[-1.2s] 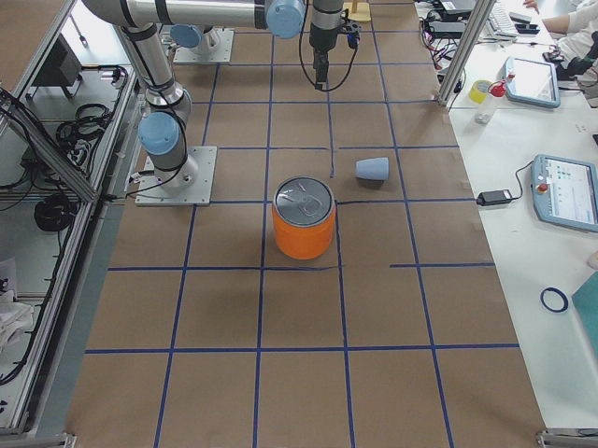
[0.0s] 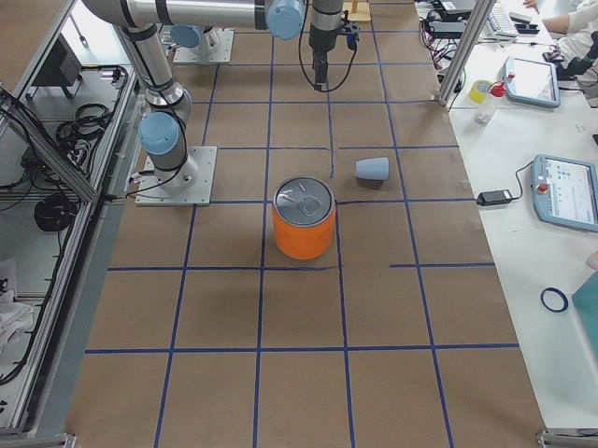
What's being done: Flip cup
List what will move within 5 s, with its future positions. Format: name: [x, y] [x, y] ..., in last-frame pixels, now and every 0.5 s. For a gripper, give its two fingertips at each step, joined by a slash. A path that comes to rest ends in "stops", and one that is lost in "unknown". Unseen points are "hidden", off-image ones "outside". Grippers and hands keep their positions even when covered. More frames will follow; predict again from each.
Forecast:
light blue cup: [372, 169] [372, 169] [372, 169] [372, 169] [372, 169] [373, 168] [378, 167] [373, 144] [361, 107] [351, 85] [345, 81]
left gripper: [320, 91]/[320, 84] [331, 106]/[331, 98] [342, 121]/[342, 113] [354, 136]/[354, 127] [367, 159]/[366, 148] [378, 176]/[377, 163] [382, 176]/[381, 163] [377, 152]/[375, 140] [366, 113]/[363, 103] [357, 88]/[352, 80] [351, 82]/[342, 76]

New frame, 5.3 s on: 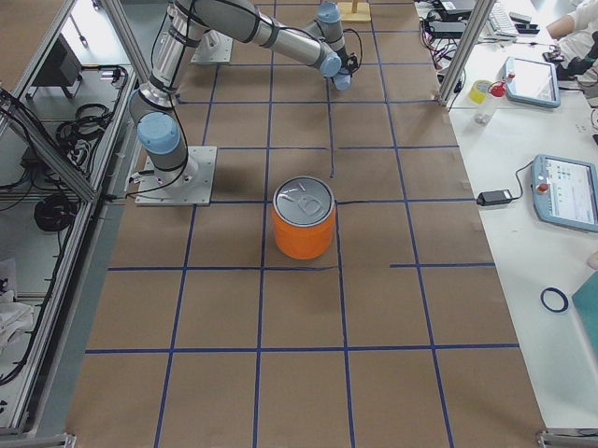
light blue cup: [341, 79] [343, 78] [344, 77] [343, 77] [340, 77] [336, 77] [337, 77] [343, 73] [352, 63] [365, 47] [360, 38]
left gripper: [348, 78]/[336, 75] [349, 72]/[337, 69] [351, 66]/[339, 63] [350, 65]/[340, 62] [348, 69]/[341, 65] [345, 73]/[342, 68] [340, 83]/[339, 76] [332, 91]/[332, 83] [328, 86]/[328, 79] stops
right gripper: outside outside outside outside outside outside [329, 69]/[342, 68] [335, 66]/[348, 65] [344, 55]/[358, 55] [357, 40]/[370, 39] [353, 31]/[366, 31]

